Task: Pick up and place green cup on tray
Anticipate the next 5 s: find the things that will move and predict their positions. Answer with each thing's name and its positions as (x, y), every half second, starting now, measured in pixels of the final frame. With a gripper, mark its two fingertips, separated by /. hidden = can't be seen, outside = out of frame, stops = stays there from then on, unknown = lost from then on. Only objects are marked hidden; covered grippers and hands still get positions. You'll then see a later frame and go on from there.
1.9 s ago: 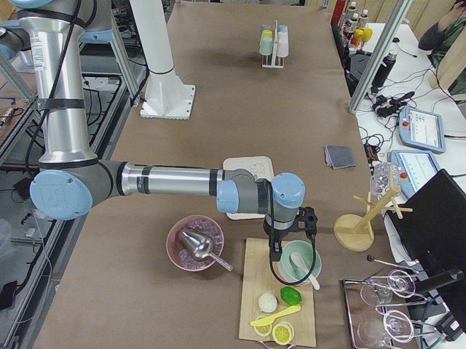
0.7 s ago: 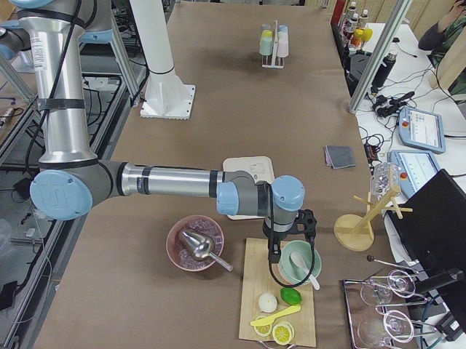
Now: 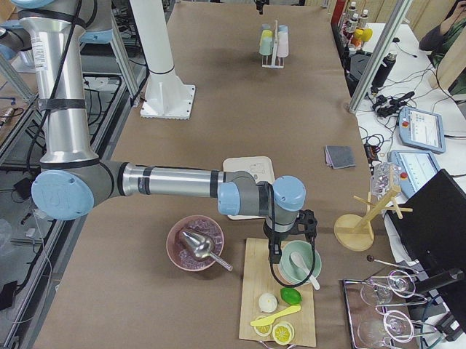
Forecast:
robot's left gripper: (267, 4)/(261, 13) (271, 14)/(258, 22) (265, 17)/(252, 24) (261, 23)/(247, 27) (265, 35)/(253, 33) (266, 42)/(254, 38) (268, 44)/(257, 40) (270, 45)/(260, 41) (271, 46)/(261, 42) (273, 46)/(264, 41) (276, 45)/(266, 40)
robot's right gripper: (270, 232)/(272, 258) (271, 232)/(272, 257) (275, 224)/(277, 249) (278, 192)/(279, 215) (264, 174)/(266, 193) (260, 183)/(265, 202) (255, 194)/(260, 213) (252, 201)/(256, 221) (257, 202)/(262, 221) stops

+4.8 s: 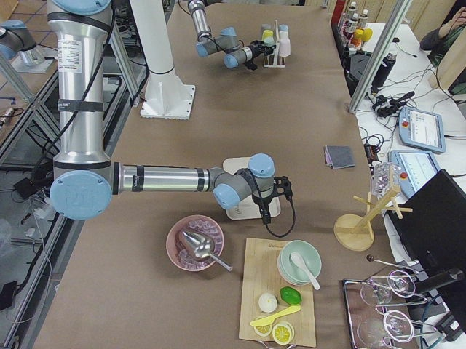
green cup: (268, 46) (271, 44) (271, 41) (271, 39) (270, 35) (268, 30) (267, 25) stops
cream tray: (250, 188) (250, 188) (250, 188) (250, 188) (250, 188) (250, 188) (250, 188) (249, 185) (262, 171) (279, 156) (295, 140)
robot's left gripper: (275, 45)/(266, 40) (276, 46)/(267, 41) (276, 45)/(269, 41) (276, 44)/(269, 40) (274, 37)/(267, 33) (271, 29)/(263, 27) (269, 24)/(261, 24) stops
robot's right gripper: (261, 202)/(266, 221) (258, 203)/(262, 223) (255, 204)/(259, 224) (254, 205)/(258, 224) (253, 205)/(258, 224) (252, 209)/(256, 226) (252, 211)/(255, 224) (252, 215)/(253, 216) (259, 205)/(259, 206) (282, 183)/(282, 184) (295, 163)/(295, 164)

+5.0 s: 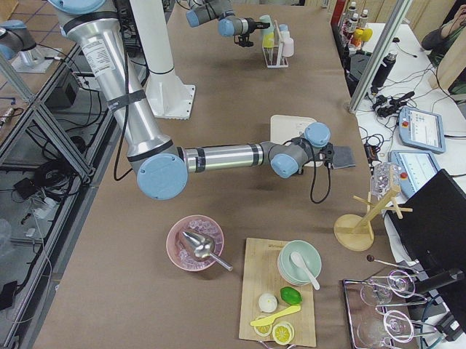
green cup: (267, 24) (267, 27) (267, 30) (267, 33) (270, 42) (272, 50) (273, 56) (274, 60) (276, 65) (278, 72) (280, 77)
cream tray: (296, 140) (289, 131) (283, 121) (277, 112) (271, 107) (267, 104) stops
robot's left gripper: (269, 23)/(260, 23) (267, 24)/(258, 26) (269, 23)/(260, 29) (267, 26)/(261, 36) (268, 34)/(265, 45) (271, 44)/(268, 55) (271, 51)/(269, 60) (273, 55)/(271, 63) (276, 59)/(273, 67) (277, 69)/(275, 76) (279, 77)/(276, 84)
robot's right gripper: (295, 163)/(295, 164) (291, 152)/(291, 153) (284, 141)/(284, 142) (276, 132)/(276, 133) (269, 124)/(269, 125) (266, 122)/(266, 124) (272, 117)/(271, 131) (283, 124)/(282, 141) (278, 149)/(282, 165) (271, 164)/(275, 181) (271, 168)/(274, 185)

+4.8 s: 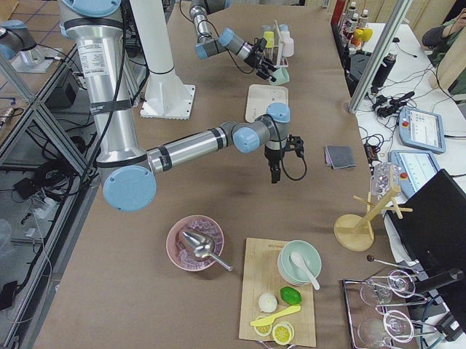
green cup: (279, 76) (281, 80) (283, 82) (283, 83) (281, 85) (279, 88) (276, 91) (277, 92) (278, 92) stops
robot's left gripper: (279, 75)/(276, 82) (280, 79)/(277, 86) (281, 78)/(278, 86) (282, 79)/(278, 87) (280, 81)/(277, 90) (277, 84)/(274, 93) (275, 87)/(273, 96) (276, 87)/(274, 96) (276, 87)/(274, 96) (277, 87)/(276, 96) (280, 87)/(279, 96)

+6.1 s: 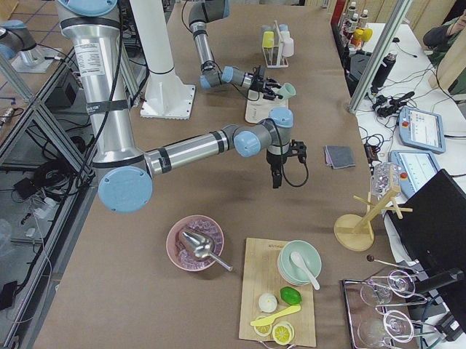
green cup: (285, 92) (283, 93) (280, 95) (277, 96) (275, 96) stops
robot's left gripper: (284, 88)/(283, 96) (282, 89)/(281, 98) (279, 91)/(278, 99) (275, 93)/(274, 101) (275, 93)/(273, 100) (273, 89)/(271, 100) (274, 85)/(269, 97) (274, 84)/(268, 96) (276, 83)/(269, 95) (282, 80)/(274, 93) (291, 71)/(282, 84)

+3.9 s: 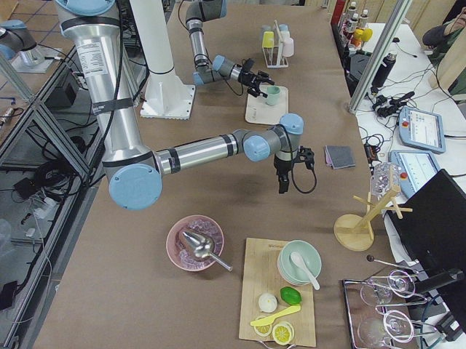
robot's left gripper: (275, 83)/(268, 95) (280, 81)/(272, 94) (287, 74)/(278, 87) (307, 58)/(297, 71) (310, 35)/(305, 46) (297, 11)/(297, 18) (279, 4)/(281, 8) outside/(277, 2) outside/(273, 0) outside outside

